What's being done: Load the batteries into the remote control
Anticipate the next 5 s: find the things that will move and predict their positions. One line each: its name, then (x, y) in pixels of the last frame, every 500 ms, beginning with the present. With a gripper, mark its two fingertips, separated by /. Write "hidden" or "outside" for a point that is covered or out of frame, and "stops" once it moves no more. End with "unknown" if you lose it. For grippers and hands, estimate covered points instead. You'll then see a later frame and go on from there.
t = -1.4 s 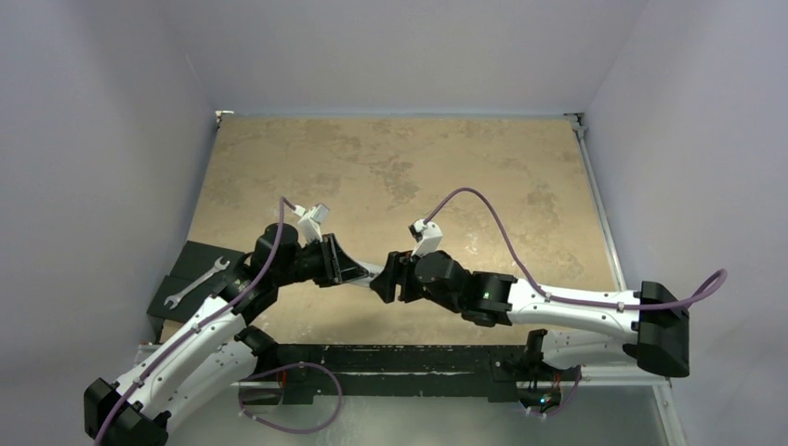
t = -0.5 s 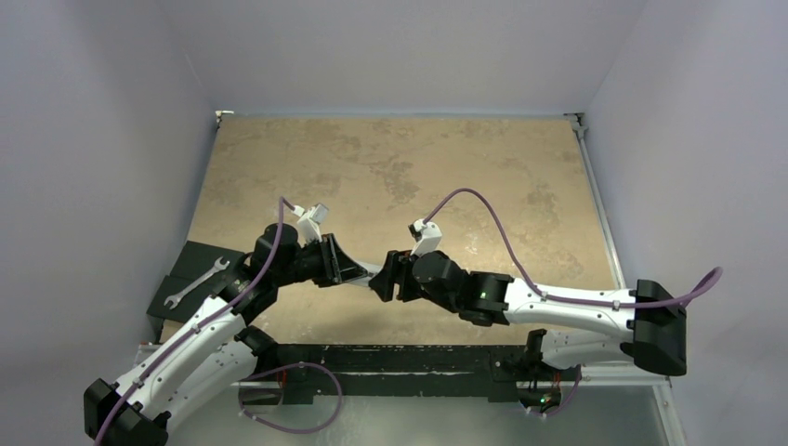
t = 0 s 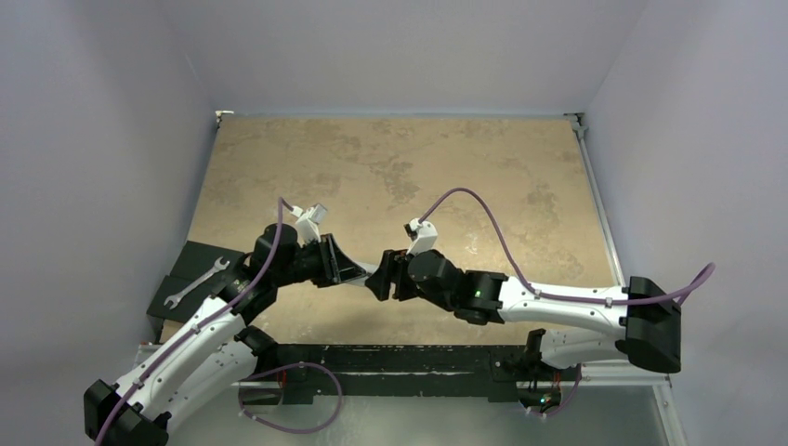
white remote control: (368, 276) (368, 276) (368, 276) (370, 276) (376, 277) (382, 277) stops
robot's right gripper: (367, 282)/(388, 278) (365, 283)/(386, 278) (358, 277)/(377, 274) (368, 280)/(387, 276) (390, 289)/(404, 282) (397, 288)/(410, 280) stops

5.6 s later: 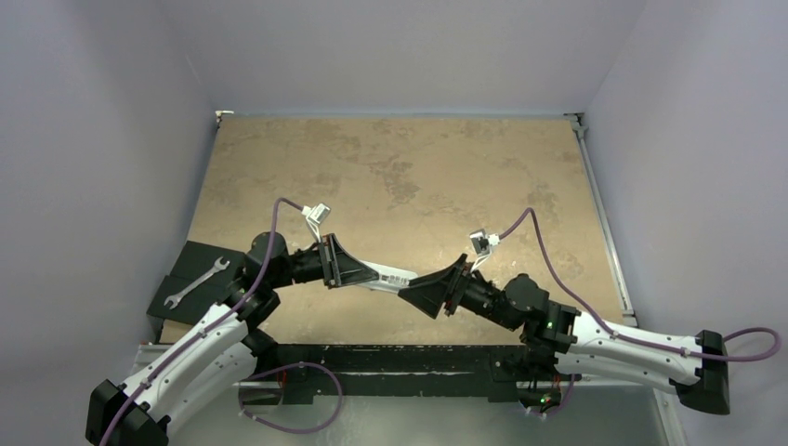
white remote control: (387, 277) (387, 277) (387, 277) (387, 281) (382, 281) (376, 279) (370, 278) stops
white battery cover: (395, 280) (395, 280) (395, 280) (411, 314) (440, 320) (472, 320) (479, 320) (479, 320) hidden hidden hidden
robot's right gripper: (399, 294)/(408, 285) (401, 295)/(409, 285) (402, 296)/(409, 285) (404, 299)/(406, 286) (401, 301)/(405, 289) (402, 298)/(414, 290) (427, 297)/(452, 298) (441, 305)/(476, 308) (452, 312)/(487, 317) stops

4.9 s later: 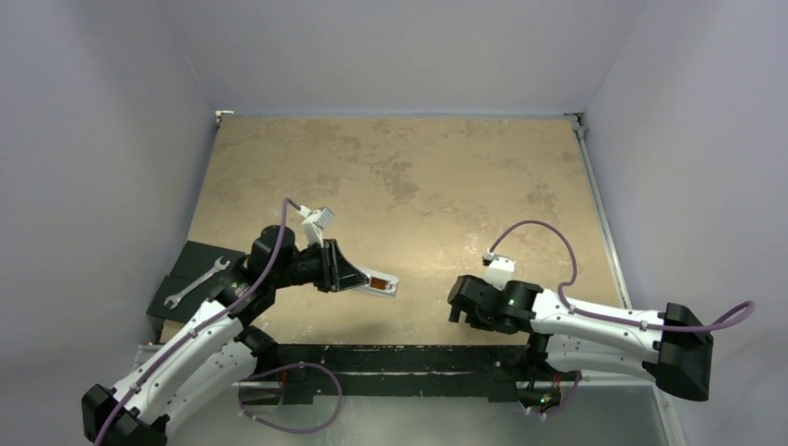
white remote control: (369, 281) (371, 286) (371, 286) (371, 287) (370, 288) (370, 289) (374, 293) (376, 298) (375, 305) (378, 308) (381, 309)
robot's left gripper: (365, 278)/(368, 279) (365, 283)/(368, 283) (365, 283)/(367, 284) (364, 284)/(367, 284) (364, 285)/(367, 285) (365, 286)/(368, 286) (368, 291)/(371, 291) (371, 294)/(374, 293) (369, 302)/(371, 300) (374, 306)/(376, 304) (369, 313)/(377, 307)
robot's right gripper: (456, 313)/(489, 321) (459, 315)/(486, 321) (460, 314)/(484, 320) (465, 314)/(473, 316) (462, 290)/(471, 292) (462, 262)/(470, 263) (460, 254)/(468, 254) (456, 250)/(470, 251) (450, 240)/(473, 242) (446, 239)/(472, 240) (444, 249)/(471, 249)

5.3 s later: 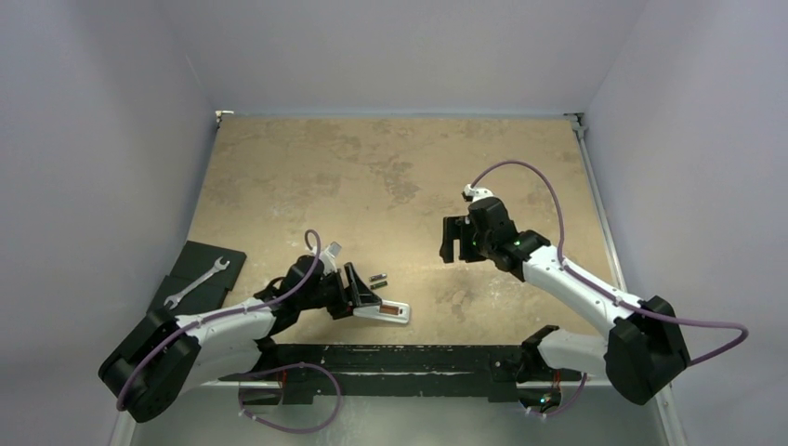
robot's left gripper: (366, 308)/(380, 301) (353, 307)/(370, 301) (346, 297)/(365, 294) (337, 272)/(359, 271) (323, 251)/(348, 251) (316, 244)/(341, 248) (313, 241)/(339, 246) stops
robot's right gripper: (441, 251)/(469, 249) (431, 250)/(456, 244) (414, 251)/(433, 239) (396, 268)/(409, 247) (392, 278)/(397, 256) (388, 275)/(388, 261) (384, 274)/(385, 262) (382, 275)/(382, 263) (381, 281)/(381, 269) (380, 280)/(380, 273) (380, 280)/(380, 277)

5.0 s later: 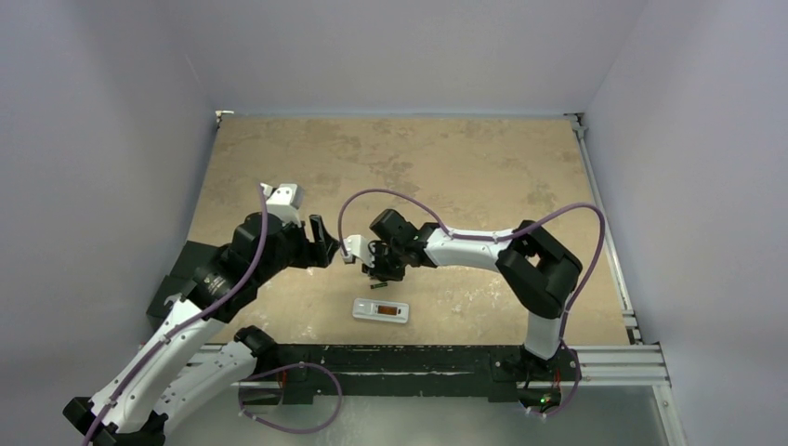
small dark battery: (378, 277) hidden hidden hidden hidden hidden hidden hidden hidden hidden (390, 308)
robot's right gripper: (380, 280)/(380, 277) (387, 281)/(388, 278) (394, 281)/(395, 278) (395, 303)/(396, 300) (396, 314)/(396, 311) (395, 314)/(396, 310) (394, 316)/(395, 309) (393, 316)/(394, 309) (389, 318)/(390, 308) (386, 315)/(388, 304) (388, 298)/(394, 286)

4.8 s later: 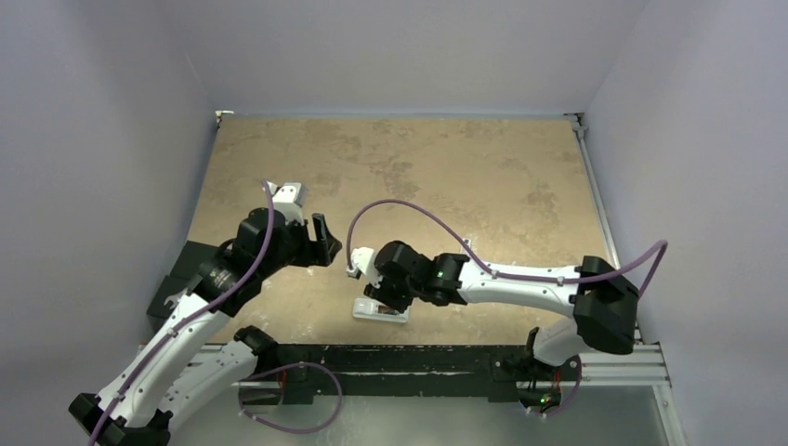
robot's left gripper: (315, 241)/(340, 243) (326, 250)/(348, 252) (331, 284)/(351, 280) (340, 302)/(358, 297) (345, 306)/(359, 302) (349, 306)/(361, 302) (352, 306)/(362, 303) stops
robot's right gripper: (385, 302)/(389, 290) (396, 293)/(405, 282) (404, 296)/(417, 289) (397, 305)/(410, 301) (396, 306)/(408, 303) (395, 311)/(405, 309) (394, 311)/(401, 309) (393, 312)/(397, 311) (393, 313)/(396, 312) (393, 314)/(395, 313) (387, 317)/(388, 316)

